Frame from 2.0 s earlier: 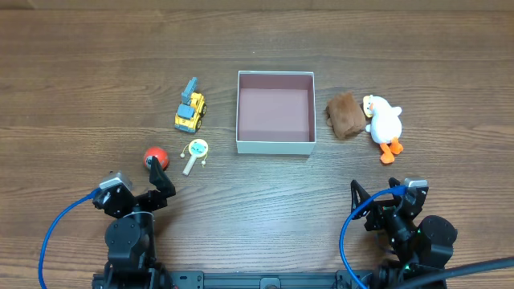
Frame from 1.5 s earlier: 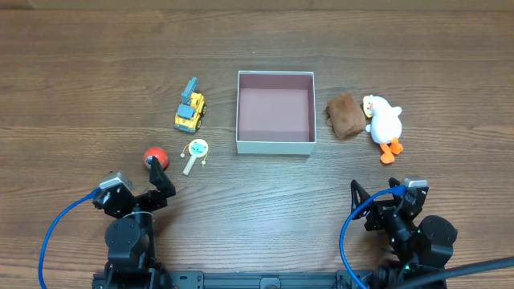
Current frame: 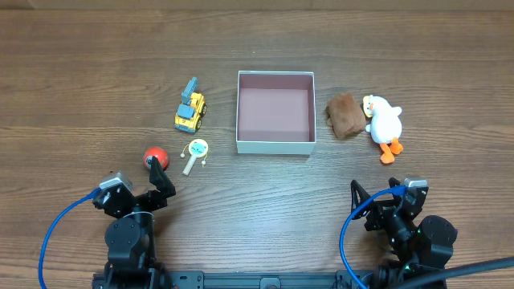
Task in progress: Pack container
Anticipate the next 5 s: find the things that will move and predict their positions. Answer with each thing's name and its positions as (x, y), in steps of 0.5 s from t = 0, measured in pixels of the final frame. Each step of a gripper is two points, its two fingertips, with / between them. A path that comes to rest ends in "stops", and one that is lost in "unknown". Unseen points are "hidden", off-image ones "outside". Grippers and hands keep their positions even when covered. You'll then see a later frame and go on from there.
left gripper: (153, 157)/(112, 173) (153, 157)/(112, 173) (153, 157)/(112, 173) (153, 157)/(112, 173) (153, 157)/(112, 173) (155, 147)/(113, 160) (157, 128)/(114, 135) (168, 100)/(126, 105) (179, 77)/(138, 82) stops
right gripper: (353, 181)/(392, 178) (353, 181)/(392, 178) (353, 181)/(392, 178) (353, 181)/(392, 178) (353, 181)/(392, 178) (355, 171)/(393, 168) (356, 155)/(395, 154) (350, 125)/(386, 129) (342, 99)/(374, 108) (337, 108)/(366, 115) (342, 111)/(361, 117)

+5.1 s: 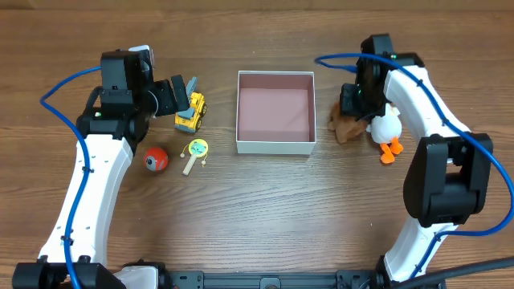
brown plush animal: (348, 120) (324, 87) (262, 98) (258, 103) stops
white plush duck: (385, 127) (385, 127) (385, 127) (385, 127) (385, 127) (385, 127) (384, 127) (381, 129) (377, 133) (350, 127) (291, 100)
right gripper: (342, 112)/(360, 117) (321, 80)/(336, 89) (259, 93)/(271, 103) (252, 98)/(266, 108) (247, 96)/(269, 111) (329, 66)/(357, 91) (403, 103)/(424, 123) (379, 114)/(391, 130) (372, 120)/(380, 131) (347, 114)/(354, 125) (284, 93)/(292, 104)

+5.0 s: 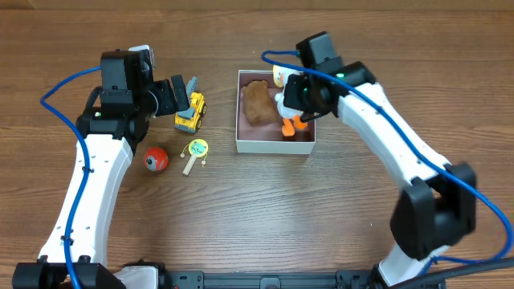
yellow toy excavator: (190, 108) (190, 108) (190, 108) (190, 108) (190, 108) (190, 108) (189, 110) (189, 114) (198, 115) (237, 99) (265, 102)
left gripper: (179, 79)/(138, 83) (179, 79)/(138, 83) (181, 81)/(141, 87) (187, 94)/(149, 95) (194, 105)/(159, 100) (200, 111)/(170, 101) (201, 111)/(174, 100) (201, 112)/(178, 105) (208, 113)/(188, 107) (245, 101)/(227, 88) (270, 107)/(258, 89)
right gripper: (284, 93)/(292, 104) (287, 96)/(295, 106) (296, 86)/(318, 105) (350, 79)/(375, 106) (383, 77)/(409, 107) (383, 80)/(408, 110) (382, 82)/(408, 112) stops

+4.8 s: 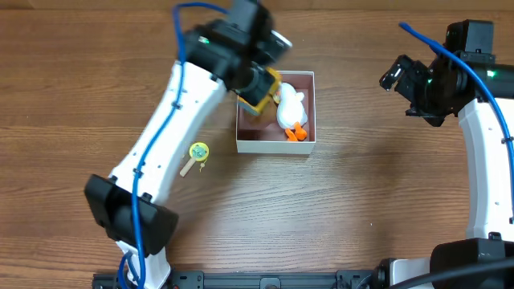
yellow toy excavator: (260, 90) (272, 121) (270, 131) stops
red ball: hidden hidden (156, 159) hidden hidden hidden (159, 154) (177, 131) (195, 108) (206, 94) (250, 119)
left gripper: (267, 93)/(251, 77) (274, 127)/(270, 108) (275, 140)/(269, 114) (267, 115)/(252, 88) (236, 127)/(213, 113) (206, 140)/(174, 137) (184, 146)/(146, 152) (194, 124)/(163, 127) (205, 103)/(181, 102) (239, 100)/(220, 93) (265, 119)/(244, 108)

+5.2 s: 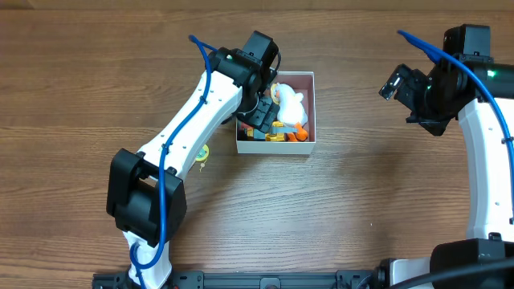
yellow toy excavator: (270, 131) (270, 131) (280, 131) (284, 131) stops
small rattle drum with wooden handle: (195, 157) (195, 157) (195, 157) (195, 157) (195, 157) (195, 157) (194, 156) (194, 145) (217, 105) (286, 81) hidden
left gripper: (263, 125)/(242, 113) (263, 112)/(241, 103) (259, 118)/(244, 110) (244, 127)/(222, 119) (226, 137)/(194, 127) (211, 159)/(177, 149) (201, 168)/(177, 159) (196, 155)/(185, 148) (216, 117)/(206, 110) (286, 101)/(271, 94) (292, 121)/(259, 112)

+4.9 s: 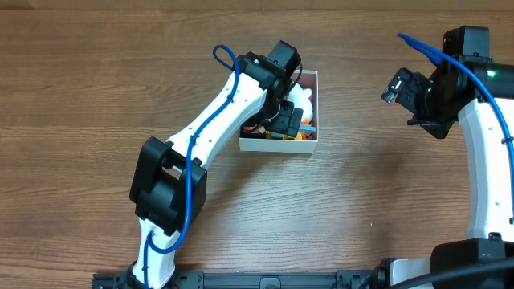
left gripper: (294, 128)/(262, 119) (258, 97)/(219, 89) (158, 83)/(90, 86) (176, 88)/(113, 88) (177, 87)/(114, 87) (177, 87)/(114, 87) (177, 87)/(114, 87) (177, 87)/(114, 87) (175, 87)/(112, 88) (155, 87)/(98, 96) (145, 144)/(100, 159)
right gripper: (383, 98)/(409, 123) (391, 92)/(425, 115) (426, 102)/(482, 111) (421, 112)/(477, 122) (421, 111)/(478, 122) (416, 115)/(470, 124) (371, 165)/(413, 169) (361, 171)/(402, 174) stops

